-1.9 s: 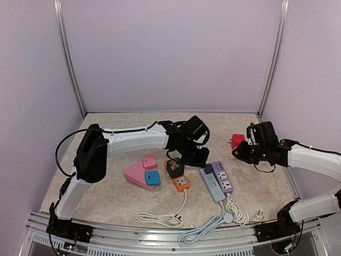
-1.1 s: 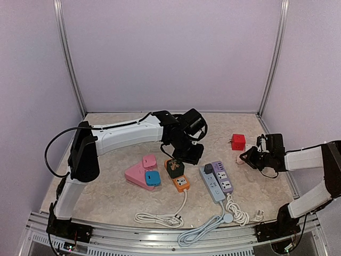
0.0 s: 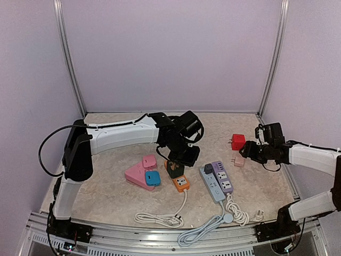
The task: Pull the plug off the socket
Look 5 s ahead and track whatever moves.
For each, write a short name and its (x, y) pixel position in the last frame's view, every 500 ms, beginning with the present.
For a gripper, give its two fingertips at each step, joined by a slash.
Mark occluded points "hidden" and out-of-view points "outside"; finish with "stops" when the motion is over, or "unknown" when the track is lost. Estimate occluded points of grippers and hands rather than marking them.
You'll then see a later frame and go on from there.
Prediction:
small dark gray charger: (208, 169) (208, 169) (208, 169) hidden hidden hidden hidden hidden (199, 172) stops
light blue power strip: (212, 185) (212, 185) (212, 185) (212, 185) (212, 185) (212, 185) (209, 186) (205, 188) (203, 189) stops
orange power strip: (177, 176) (177, 176) (177, 176) (176, 175) (172, 169) (170, 163) stops
dark green cube adapter: (175, 168) (175, 168) (175, 168) (175, 168) hidden (169, 153) hidden hidden hidden hidden hidden
robot's left gripper: (193, 165)/(193, 165) (189, 165)/(189, 165) (184, 162)/(184, 162) (186, 171)/(186, 171) (170, 174)/(170, 174) (168, 163)/(169, 163) (182, 173)/(182, 173) (187, 172)/(187, 172) (194, 172)/(194, 172) stops
robot's right gripper: (240, 151)/(250, 155) (214, 156)/(225, 155) (201, 168)/(210, 166) (203, 168)/(209, 167) (203, 168)/(209, 167) (204, 168)/(209, 167) (199, 170)/(204, 169) (196, 172)/(202, 170) stops

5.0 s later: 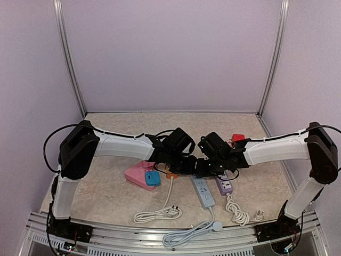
small dark gray charger: (199, 173) (199, 174) (201, 174) (201, 174) (198, 171) (197, 169) (197, 168) (198, 167) (198, 160) (201, 150) (209, 147)
light blue power strip: (202, 190) (203, 191) (204, 191) (204, 191) (200, 189) (195, 187) stops
robot's right gripper: (196, 171)/(202, 171) (197, 171)/(203, 171) (198, 172)/(204, 171) (200, 173)/(206, 172) (196, 167)/(201, 168) (194, 166)/(199, 167) (194, 165)/(199, 166) (195, 166)/(200, 167) (196, 158)/(201, 159) (201, 145)/(206, 147) (211, 143)/(215, 145)

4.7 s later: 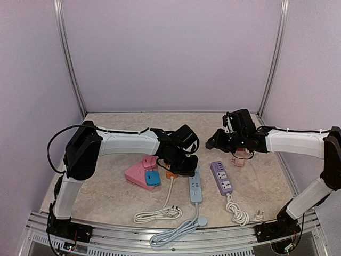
small dark gray charger: (209, 145) (209, 149) (209, 152) (210, 152) (213, 152) (219, 154) (222, 154) stops
robot's left gripper: (194, 175)/(194, 175) (191, 169)/(191, 169) (168, 156)/(168, 156) (163, 152)/(163, 152) (163, 153)/(163, 153) (163, 153)/(163, 153) (163, 153)/(163, 153) (154, 156)/(154, 156) (141, 153)/(141, 153) (139, 152)/(140, 152) (143, 153)/(143, 153)
robot's right gripper: (209, 141)/(213, 143) (209, 146)/(213, 148) (208, 148)/(212, 149) (209, 147)/(213, 150) (209, 148)/(217, 151) (215, 152)/(224, 154) (217, 150)/(230, 150) (193, 138)/(208, 138) (161, 146)/(178, 143) (161, 151)/(175, 149) (164, 152)/(176, 149)

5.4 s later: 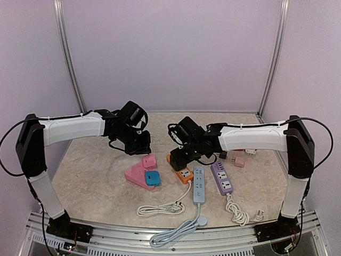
dark green cube adapter: (178, 161) (181, 166) (181, 166) (181, 165) (181, 164) (184, 158) (194, 150) (194, 147) (193, 147) (195, 148) (202, 148)
robot's left gripper: (150, 152)/(151, 152) (173, 157)/(173, 157) (174, 163)/(174, 162) (175, 163)/(175, 163) (175, 163)/(175, 163) (175, 163)/(175, 163) (176, 163)/(176, 163) (182, 151)/(183, 151) (167, 153)/(167, 152) (159, 156)/(159, 156) (156, 155)/(156, 155)
robot's right gripper: (174, 160)/(185, 155) (176, 167)/(186, 160) (175, 170)/(188, 161) (175, 167)/(186, 161) (175, 165)/(186, 159) (176, 159)/(187, 153) (188, 149)/(199, 145) (195, 136)/(205, 136) (190, 143)/(200, 145) (191, 144)/(202, 147) (195, 148)/(209, 150)

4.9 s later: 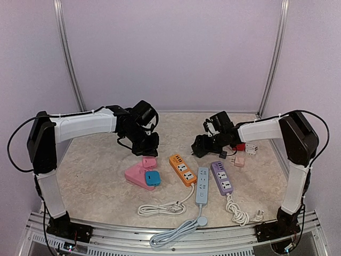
dark green cube adapter: (200, 148) (207, 149) (209, 149) stops
pink square plug: (149, 161) (149, 161) (149, 161) (149, 161) (149, 162) (147, 162) (146, 162) (144, 163) (144, 163) (142, 161) (142, 160)
robot's left gripper: (157, 155)/(157, 155) (151, 157)/(151, 157) (146, 158)/(146, 158) (137, 164)/(137, 164) (134, 166)/(134, 166) (136, 166)/(136, 166) stops
robot's right gripper: (194, 147)/(207, 149) (199, 147)/(215, 147) (196, 140)/(212, 141) (155, 146)/(167, 147) (148, 159)/(158, 160) (144, 159)/(152, 161) (143, 163)/(150, 164) (143, 162)/(148, 164) (142, 162)/(148, 164) (140, 158)/(144, 160) (141, 159)/(143, 160)

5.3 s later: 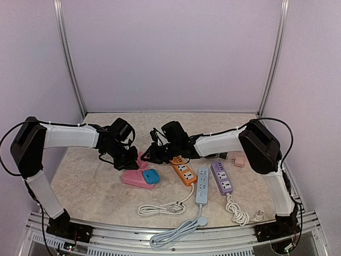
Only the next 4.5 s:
pink square plug: (142, 159) (144, 159) (146, 154) (149, 147) (153, 146) (165, 139) (182, 144) (185, 146) stops
robot's left gripper: (138, 168)/(138, 168) (140, 168)/(140, 168) (142, 167)/(142, 167) (146, 166)/(146, 166) (145, 165)/(145, 165) (146, 151)/(146, 151) (142, 157)/(142, 157) stops
robot's right gripper: (142, 159)/(144, 160) (145, 159)/(147, 160) (147, 158)/(149, 159) (147, 144)/(149, 146) (153, 145)/(155, 146) (167, 140)/(169, 140) (180, 141)/(183, 141) (184, 143)/(187, 143) (181, 146)/(188, 144) (179, 148)/(188, 145)

